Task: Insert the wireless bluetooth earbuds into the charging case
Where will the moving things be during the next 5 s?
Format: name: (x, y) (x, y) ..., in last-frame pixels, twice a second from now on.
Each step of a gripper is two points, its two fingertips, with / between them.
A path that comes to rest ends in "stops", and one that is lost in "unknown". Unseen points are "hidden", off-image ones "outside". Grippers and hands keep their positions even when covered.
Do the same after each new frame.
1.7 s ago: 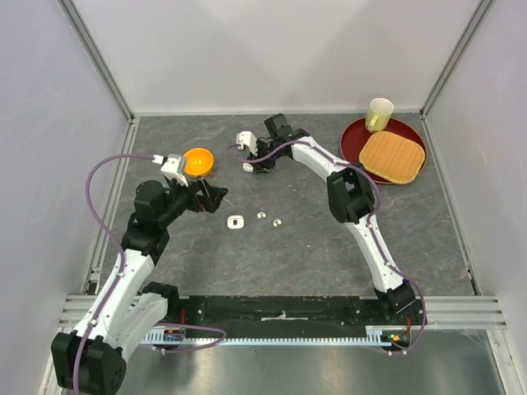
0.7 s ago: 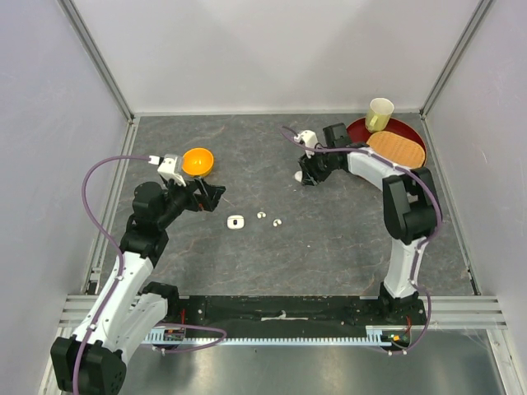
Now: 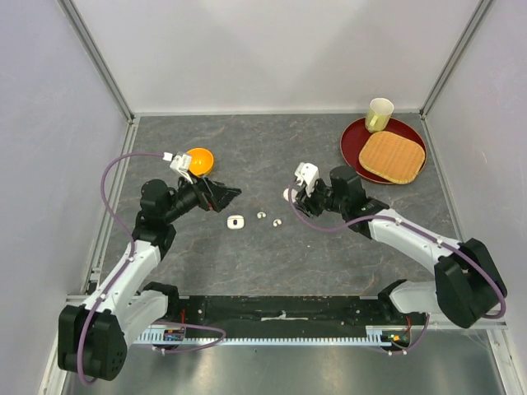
white oval charging case: (291, 195) (293, 191) (295, 186) (289, 193) (283, 200) (277, 206) (276, 201) (273, 194) (271, 195) (264, 193) (257, 192)
robot's left gripper: (225, 184)/(239, 189) (230, 192)/(242, 198) (230, 191)/(243, 197) (238, 190)/(249, 197) (257, 194)/(267, 200) (269, 193)/(278, 198) (272, 197)/(280, 200) (274, 199)/(279, 201) (275, 200)/(278, 201) (272, 194)/(275, 196) (255, 196)/(259, 199)
robot's right gripper: (293, 204)/(299, 194) (295, 199)/(302, 188) (296, 195)/(302, 184) (292, 197)/(299, 186) (281, 207)/(286, 194) (275, 214)/(279, 201) (273, 206)/(279, 194) (272, 206)/(278, 193) (272, 206)/(277, 194) (270, 209)/(281, 187) (285, 201)/(306, 178)

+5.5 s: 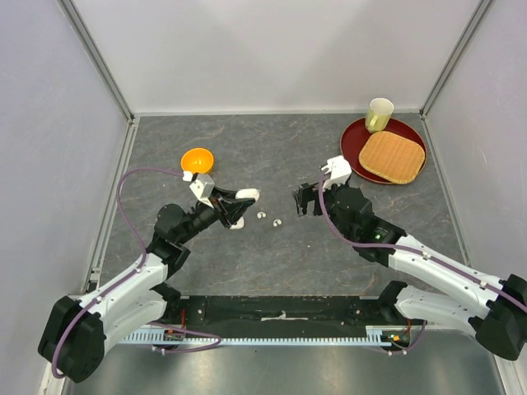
white oval charging case: (247, 195) (249, 189) (246, 185) (244, 178) (247, 183) (252, 192) (255, 196) stops
robot's left gripper: (250, 194)/(254, 198) (250, 187)/(254, 192) (250, 183)/(254, 189) (246, 181)/(250, 187) (254, 177)/(258, 183) (258, 194)/(261, 201) (260, 191)/(263, 198) (262, 193)/(265, 199) (261, 192)/(264, 198) (259, 193)/(262, 200) (260, 197)/(263, 204)
robot's right gripper: (295, 191)/(322, 181) (315, 180)/(341, 180) (320, 177)/(346, 180) (311, 164)/(334, 171) (307, 176)/(324, 189) (290, 171)/(295, 187) (268, 179)/(267, 195) (263, 185)/(262, 197) (266, 183)/(271, 195) (272, 194)/(288, 189) (269, 202)/(285, 196)

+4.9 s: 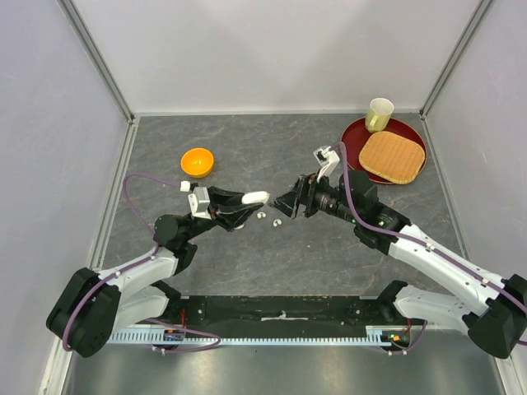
robot's left gripper: (260, 195)/(262, 202) (261, 197)/(263, 204) (263, 197)/(265, 204) (265, 196)/(267, 204) (268, 203)/(269, 210) (269, 204)/(271, 211) (268, 201)/(269, 208) (265, 201)/(267, 208) (261, 196)/(263, 203) stops
robot's right gripper: (270, 202)/(286, 195) (270, 202)/(286, 195) (271, 201)/(287, 194) (272, 201)/(288, 194) (272, 196)/(290, 191) (277, 191)/(295, 186) (274, 193)/(291, 188) (267, 195)/(281, 192) (262, 199)/(276, 196) (259, 189)/(264, 192) (258, 191)/(261, 194)

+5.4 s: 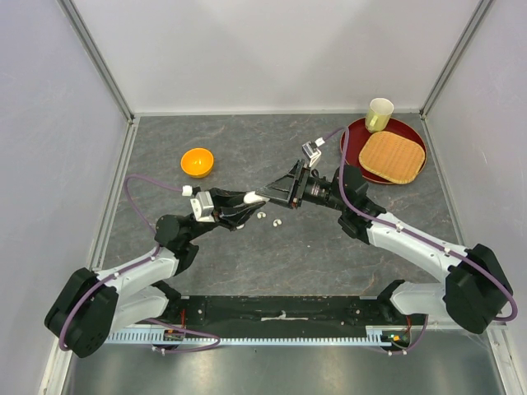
white oval charging case: (256, 197) (256, 194) (256, 193) (255, 194) (255, 193) (255, 193) (255, 194) (257, 194) (262, 195) (264, 197) (266, 202)
robot's left gripper: (262, 193)/(265, 201) (261, 190)/(264, 198) (262, 189)/(265, 196) (262, 188)/(267, 199) (262, 187)/(267, 198) (260, 187)/(266, 198) (262, 190)/(265, 196) (263, 192)/(266, 199) (270, 194)/(272, 201) (271, 197)/(273, 204) (273, 205)/(275, 213)
robot's right gripper: (257, 192)/(260, 196) (258, 191)/(260, 193) (259, 189)/(260, 191) (258, 189)/(260, 192) (259, 189)/(260, 191) (258, 189)/(259, 192) (259, 189)/(260, 192) (272, 189)/(283, 190) (273, 198)/(286, 194) (272, 200)/(286, 196) (275, 194)/(290, 191)

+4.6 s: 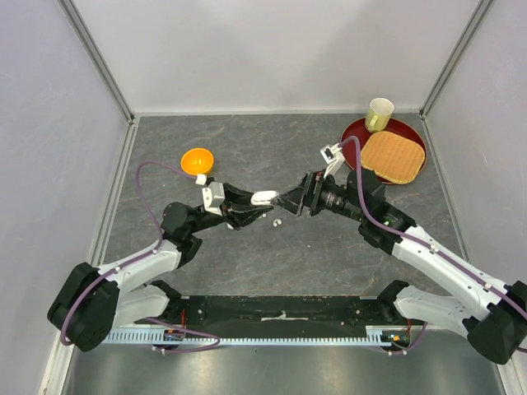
white oval charging case: (264, 197) (265, 202) (258, 198) (246, 199) (240, 201) stops
robot's left gripper: (272, 199)/(273, 206) (273, 204)/(274, 211) (264, 199)/(267, 206) (251, 199)/(254, 207) (246, 201)/(250, 208) stops
robot's right gripper: (273, 199)/(287, 195) (277, 192)/(291, 189) (305, 178)/(319, 179) (296, 204)/(308, 206) (269, 197)/(278, 197) (260, 205)/(268, 204) (259, 208)/(267, 207) (260, 208)/(267, 207) (260, 209)/(267, 207) stops

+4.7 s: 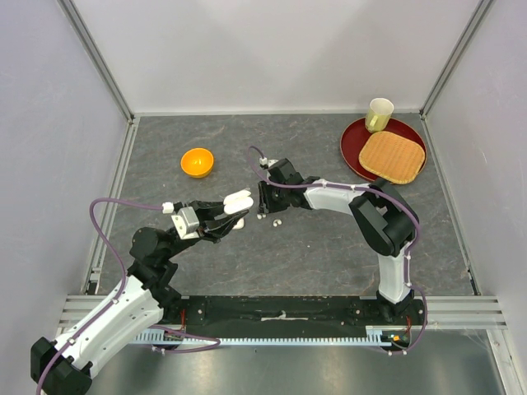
white earbud: (261, 216) (261, 216) (260, 218) (257, 222) (256, 224) (257, 225) (256, 225) (255, 225) (253, 225) (255, 226) (278, 201)
robot's right gripper: (260, 212)/(267, 210) (260, 213)/(267, 211) (263, 216)/(266, 216) (260, 222)/(263, 222) (257, 226)/(261, 225) (255, 220)/(260, 219) (257, 221)/(262, 220) (255, 221)/(260, 221) (255, 221)/(257, 221) (255, 223)/(255, 223) (279, 196)/(279, 196)

